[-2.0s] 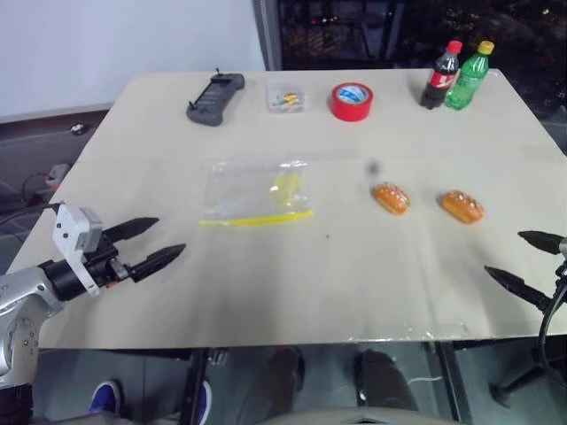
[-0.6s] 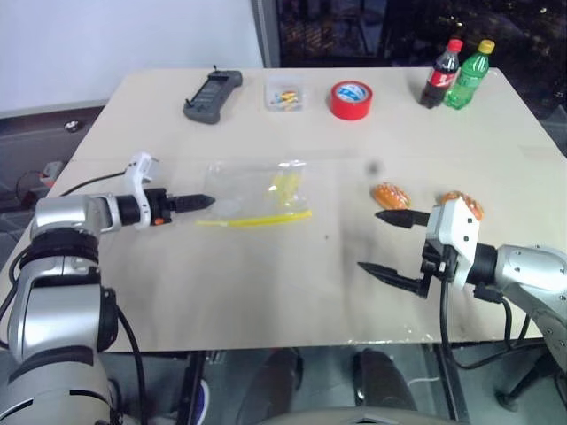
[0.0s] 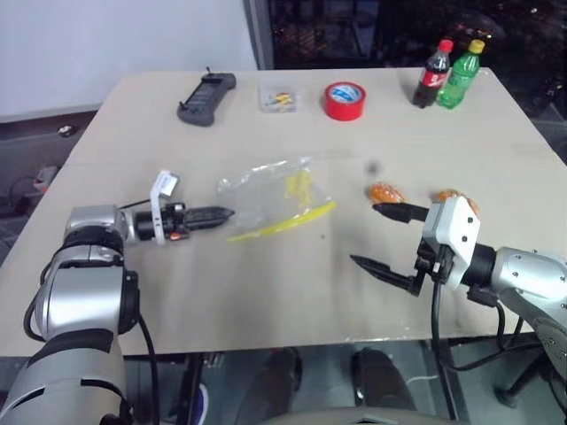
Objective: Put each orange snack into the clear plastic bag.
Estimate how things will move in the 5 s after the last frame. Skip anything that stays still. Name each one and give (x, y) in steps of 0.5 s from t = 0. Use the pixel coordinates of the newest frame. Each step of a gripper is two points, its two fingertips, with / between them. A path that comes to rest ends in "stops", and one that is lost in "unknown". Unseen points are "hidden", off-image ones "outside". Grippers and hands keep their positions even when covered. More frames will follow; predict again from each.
clear plastic bag with yellow zipper: (274, 197) (276, 199) (307, 200) (312, 201) (322, 200) (326, 195) (304, 184) (299, 182) (307, 180) (316, 177) (314, 172)
orange bread roll: (386, 196) (383, 196) (390, 199) (394, 200) (399, 202) (395, 200) (390, 199) stops
orange bread roll: (457, 205) (453, 204) (461, 208) (464, 211) (469, 213) (465, 211) (461, 209) stops
left gripper: (236, 212)/(229, 217) (241, 213)/(236, 218) (288, 212)/(283, 217) (297, 204)/(292, 209) (305, 207)/(301, 211) (315, 203)/(313, 205) (300, 180)/(299, 182) (296, 177)/(294, 180) (278, 170)/(287, 181) (254, 162)/(276, 182) (294, 183)/(319, 207)
right gripper: (372, 206)/(349, 256) (369, 205)/(346, 253) (365, 205)/(341, 253) (363, 205)/(339, 252) (370, 207)/(345, 251) (384, 202)/(357, 240) (362, 180)/(341, 215) (346, 182)/(322, 215) (347, 183)/(334, 202) (351, 182)/(348, 185) (337, 177)/(335, 181)

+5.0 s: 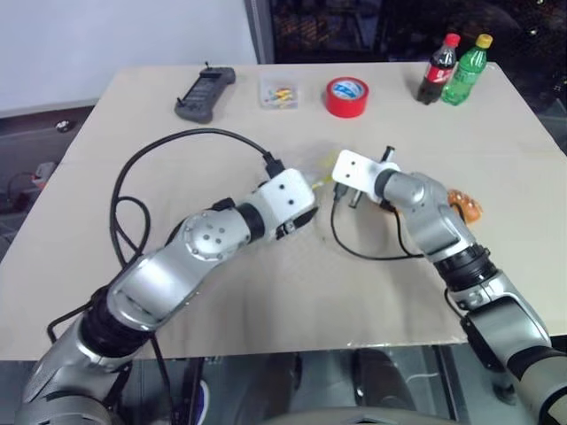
clear plastic bag with yellow zipper: (314, 172) (310, 172) (310, 170) (309, 168) (309, 171) (310, 172) (313, 174) (290, 180) (314, 179) (311, 182) (309, 183)
left gripper: (294, 183)/(319, 207) (292, 174)/(316, 198) (290, 176)/(301, 187) (287, 176)/(290, 180) (288, 180)/(291, 184) (287, 182)/(290, 187) (292, 185)/(295, 189) (295, 197)/(298, 201) (289, 197)/(291, 200) stops
right gripper: (337, 177)/(335, 181) (331, 174)/(330, 177) (333, 170)/(330, 174) (325, 170)/(320, 173) (312, 172)/(307, 175) (308, 173)/(304, 176) (310, 174)/(307, 178) (326, 182)/(322, 185) (307, 189)/(302, 193) (335, 160)/(314, 187) (322, 161)/(305, 190)

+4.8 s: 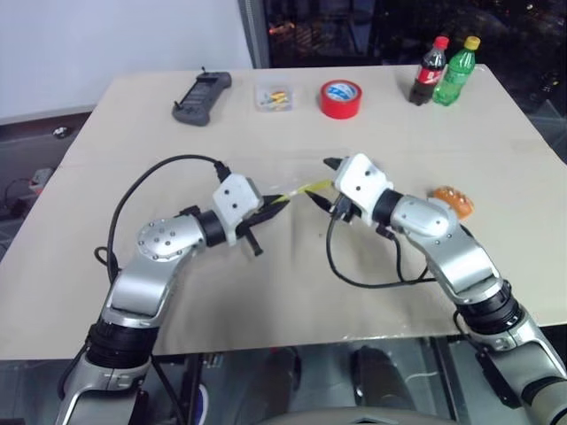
clear plastic bag with yellow zipper: (310, 182) (307, 184) (307, 187) (311, 179) (312, 179) (308, 188) (300, 187) (304, 176) (320, 168) (334, 166) (339, 170)
left gripper: (288, 196)/(291, 200) (288, 199)/(291, 204) (296, 209)/(299, 213) (286, 199)/(289, 203) (285, 194)/(288, 198) (290, 209)/(292, 213) (286, 207)/(288, 211) (282, 190)/(285, 194) (293, 181)/(296, 185) (309, 183)/(311, 187) (315, 189)/(317, 193)
right gripper: (322, 160)/(305, 190) (322, 161)/(305, 189) (330, 162)/(315, 189) (358, 166)/(337, 190) (347, 179)/(336, 187) (338, 195)/(334, 200) (327, 178)/(321, 207) (367, 171)/(347, 203) (393, 181)/(372, 199) (385, 184)/(371, 196) (383, 184)/(371, 196)

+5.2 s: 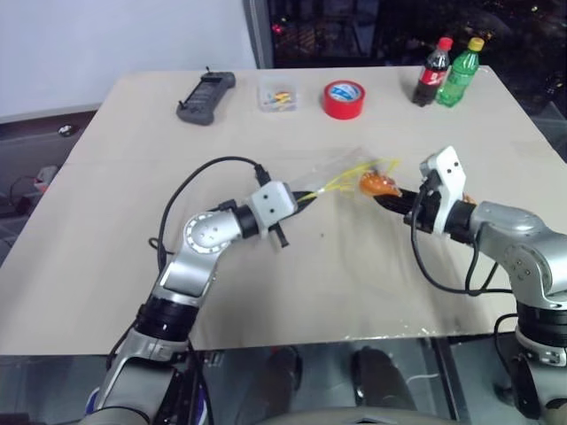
clear plastic bag with yellow zipper: (340, 174) (342, 187) (338, 192) (323, 180) (323, 179) (321, 178) (318, 179) (306, 187) (294, 185) (299, 181) (306, 171)
orange bread roll: (379, 186) (369, 197) (348, 186) (343, 187) (340, 187) (338, 186) (338, 184) (325, 184) (314, 186) (320, 184) (329, 172)
orange bread roll: (456, 203) (455, 202) (455, 202) (455, 202) (453, 202) (430, 199) (339, 189) (317, 189) (301, 186) (301, 185) (308, 176)
left gripper: (315, 192)/(317, 197) (322, 197)/(323, 202) (329, 213)/(330, 218) (299, 184)/(300, 188) (297, 179)/(299, 183) (296, 177)/(298, 181) (300, 181)/(302, 185) (292, 194)/(294, 198) (283, 192)/(285, 196) (276, 182)/(279, 185) (281, 169)/(283, 173)
right gripper: (384, 186)/(373, 197) (374, 197)/(364, 208) (349, 189)/(340, 198) (386, 179)/(362, 197) (458, 191)/(438, 207) (431, 195)/(418, 206) (341, 187)/(328, 198) (322, 186)/(308, 200) (328, 180)/(307, 205) (358, 176)/(347, 204) (351, 165)/(349, 170)

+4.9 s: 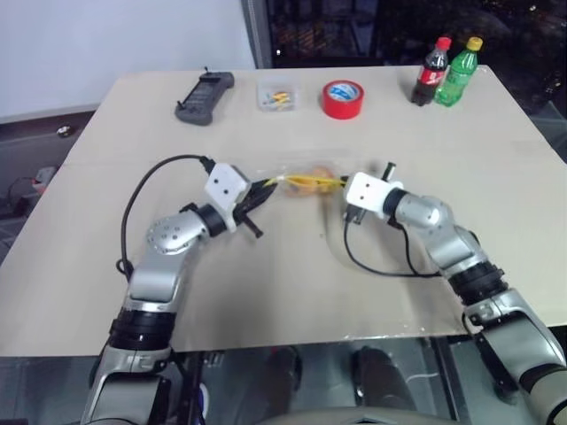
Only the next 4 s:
clear plastic bag with yellow zipper: (299, 177) (337, 145) (323, 183) (327, 189) (327, 189) (329, 183) (338, 169) (348, 173) (350, 221)
orange bread roll: (322, 180) (361, 141) (339, 190) hidden hidden (346, 185) (353, 178) (362, 168) (366, 197)
orange bread roll: (301, 183) (337, 147) (324, 187) hidden hidden (322, 182) (329, 178) (337, 172) (343, 207)
left gripper: (276, 180)/(278, 183) (302, 128)/(305, 133) (292, 176)/(295, 181) (301, 182)/(304, 187) (302, 181)/(305, 186) (292, 167)/(295, 173) (297, 140)/(299, 145) (295, 151)/(301, 164) (269, 200)/(291, 235)
right gripper: (342, 177)/(340, 182) (385, 117)/(384, 122) (382, 187)/(376, 205) (306, 176)/(302, 194) (306, 179)/(304, 188) (365, 175)/(364, 182) (391, 143)/(389, 149) (416, 154)/(409, 168) (439, 216)/(416, 253)

